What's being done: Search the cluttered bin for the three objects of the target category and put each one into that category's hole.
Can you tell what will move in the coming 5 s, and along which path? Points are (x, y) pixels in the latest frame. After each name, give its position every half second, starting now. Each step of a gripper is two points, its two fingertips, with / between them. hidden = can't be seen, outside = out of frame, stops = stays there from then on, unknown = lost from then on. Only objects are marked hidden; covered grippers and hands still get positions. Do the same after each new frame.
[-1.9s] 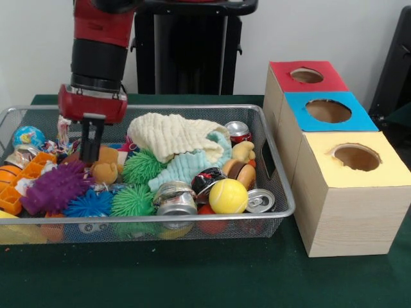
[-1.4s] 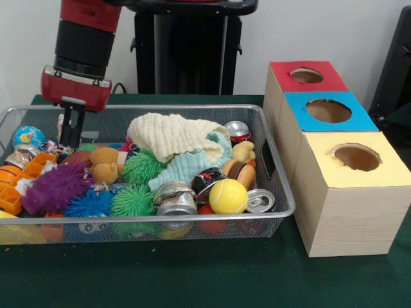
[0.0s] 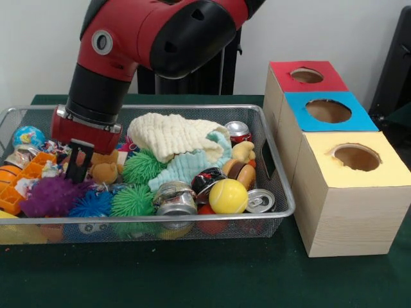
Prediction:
gripper: (70, 183)/(70, 183) (59, 178)/(59, 178) (57, 183)/(57, 183) (67, 190)/(67, 190) (84, 179)/(84, 179) (104, 163)/(104, 163) (118, 161)/(89, 161) (120, 164)/(91, 164) (129, 182)/(101, 183) (129, 207)/(102, 207) (129, 216)/(103, 216)

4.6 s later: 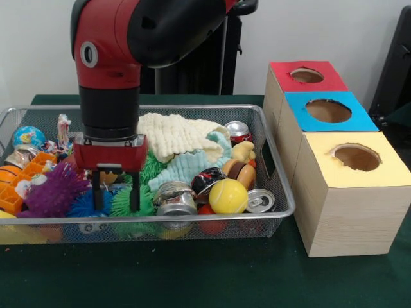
crushed silver can: (176, 204) (176, 204) (183, 203) (192, 201) (181, 202) stops
crushed black can: (209, 184) (209, 184) (213, 182) (223, 183) stops
gripper: (128, 209)/(101, 209) (131, 217)/(105, 216) (153, 214)/(127, 213) (163, 204)/(137, 203) (142, 184)/(118, 181) (127, 177)/(104, 173) (118, 182)/(96, 178) (118, 185)/(96, 181) (116, 192)/(95, 189) (108, 197)/(102, 196) (108, 198)/(102, 197)

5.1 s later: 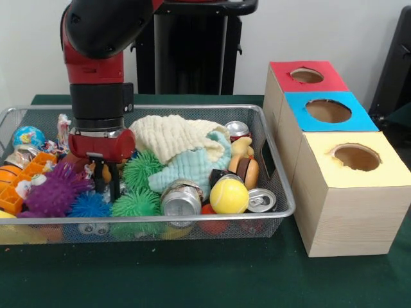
crushed clear plastic bottle: (111, 193) (119, 176) (114, 179) stops
small brown teddy bear: (103, 169) (105, 162) stops
gripper: (108, 199)/(102, 198) (112, 181)/(105, 180) (116, 150)/(110, 149) (112, 140)/(112, 140) (102, 132)/(100, 131) (107, 133)/(80, 129) (103, 137)/(76, 133) (100, 157)/(74, 152) (107, 165)/(80, 161) (96, 156)/(71, 148) (93, 147)/(75, 137)

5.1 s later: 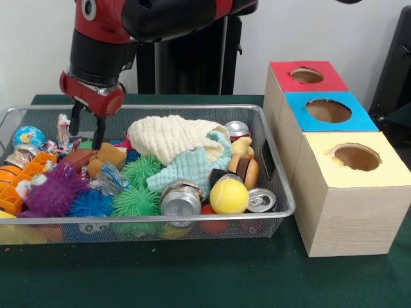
gripper: (89, 143)/(72, 133) (84, 137)/(66, 125) (94, 143)/(70, 136) (108, 146)/(83, 148) (116, 157)/(92, 160) (122, 167)/(98, 171) (123, 172)/(99, 176) (118, 178)/(109, 179) (116, 180)/(110, 181) (115, 180)/(109, 181) (109, 162)/(103, 163)

